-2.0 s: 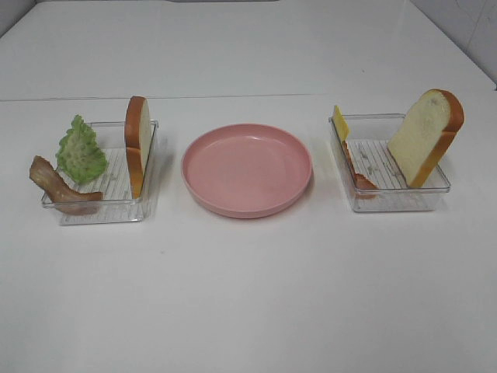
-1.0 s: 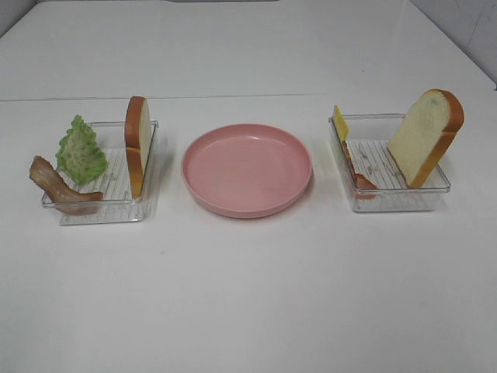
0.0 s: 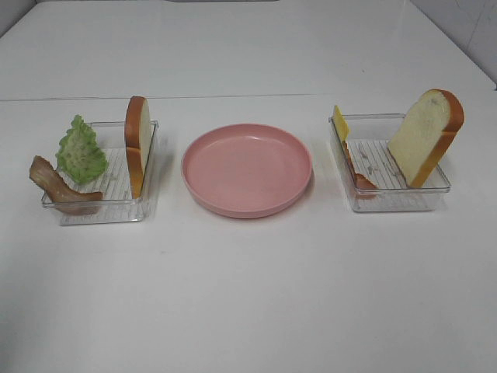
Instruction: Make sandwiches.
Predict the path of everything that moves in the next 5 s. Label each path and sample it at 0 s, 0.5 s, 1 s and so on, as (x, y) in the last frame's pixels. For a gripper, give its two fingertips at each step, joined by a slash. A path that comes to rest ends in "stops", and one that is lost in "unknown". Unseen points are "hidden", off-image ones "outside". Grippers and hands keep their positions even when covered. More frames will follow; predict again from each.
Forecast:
white bread slice: (137, 146) (137, 146) (137, 146) (137, 146) (137, 146) (137, 146) (136, 149) (159, 125) (198, 83) (240, 106) (257, 146)
left gripper: outside outside (34, 75)/(89, 72) (93, 98)/(145, 102) (109, 108)/(159, 117) (123, 119)/(165, 126) (130, 122)/(155, 129) (149, 94)/(169, 100) (177, 46)/(200, 52) (215, 73)/(237, 76) (232, 118)/(254, 118)

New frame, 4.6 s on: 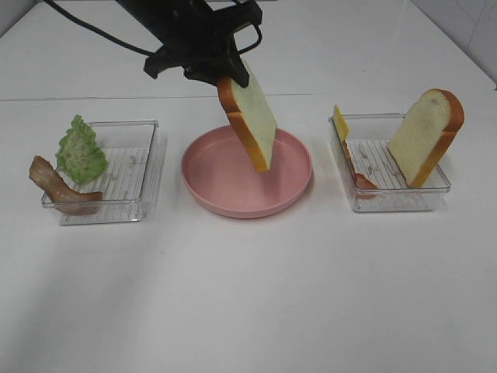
white bread slice: (248, 115) (259, 154) (261, 158) (264, 159) (260, 160) (252, 164) (246, 173) stops
left gripper: (223, 84)/(245, 86) (234, 126)/(256, 126) (235, 131)/(261, 130) (235, 133)/(266, 130) (223, 139)/(272, 131) (209, 134)/(261, 126) (180, 98)/(234, 99) (99, 66)/(157, 75) (51, 60)/(111, 74) (37, 80)/(96, 97) (43, 111)/(97, 129)

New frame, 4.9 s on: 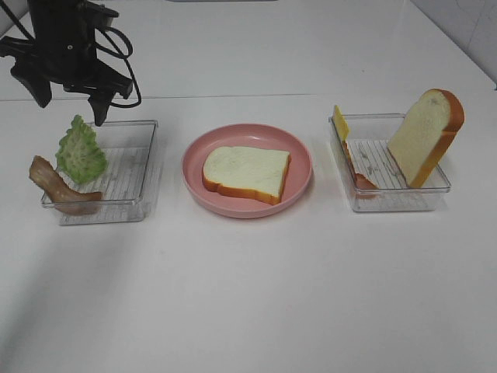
green lettuce leaf: (81, 152) (81, 152) (81, 152) (81, 152) (81, 152) (81, 153) (80, 152) (119, 110) (170, 69) (230, 61) (258, 126)
left gripper: (43, 107)/(99, 126) (42, 120)/(94, 138) (48, 124)/(96, 138) (52, 125)/(96, 138) (54, 128)/(91, 140) (62, 133)/(82, 141) (70, 134)/(77, 137) (110, 92)/(115, 94) (160, 50)/(165, 50) (219, 42)/(223, 42) (251, 107)/(257, 106)

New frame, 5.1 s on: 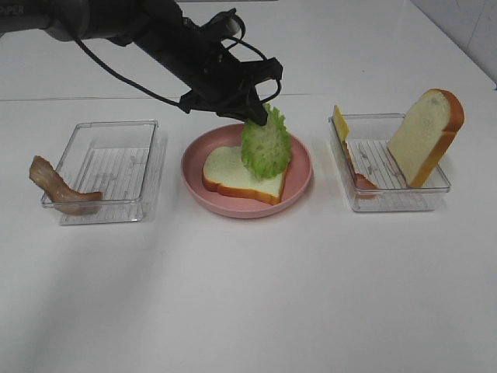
green lettuce leaf: (266, 143) (253, 164) (245, 163) stops
brown bacon strip: (62, 189) (62, 189) (62, 189) (62, 189) (62, 189) (62, 189) (62, 189) (62, 189) (62, 189) (63, 189) (90, 160)
left gripper: (260, 124)/(266, 123) (240, 148)/(247, 147) (213, 146)/(255, 146) (162, 95)/(210, 105) (105, 70)/(161, 88) (70, 81)/(129, 97) (16, 136)/(65, 150) (1, 164)/(57, 173) (17, 175)/(63, 179) (35, 175)/(51, 178) (70, 145)/(79, 146)

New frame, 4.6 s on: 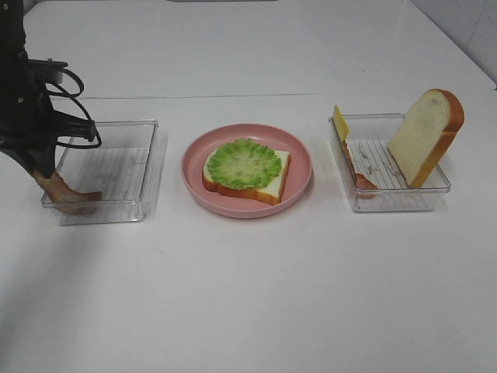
brown bacon strip: (63, 190) (97, 152) (132, 115) (168, 97) (207, 118) (246, 138) (252, 153) (245, 160) stops
left gripper: (38, 175)/(48, 178) (78, 137)/(87, 138) (118, 99)/(125, 98) (157, 81)/(163, 78) (194, 103)/(199, 99) (230, 124)/(236, 120) (226, 144)/(239, 137) (193, 134)/(220, 116) outside outside outside

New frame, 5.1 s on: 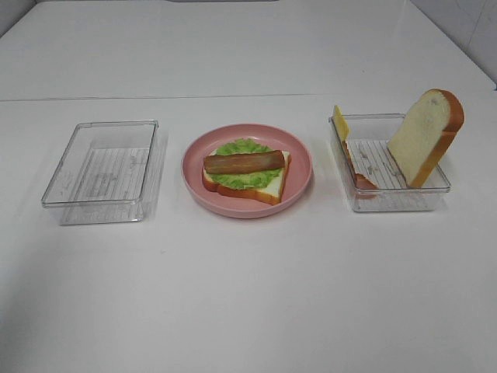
right gripper: outside outside outside outside outside outside outside (353, 114)/(407, 117) (332, 141)/(383, 139) (336, 157)/(371, 153) (339, 160)/(365, 158)

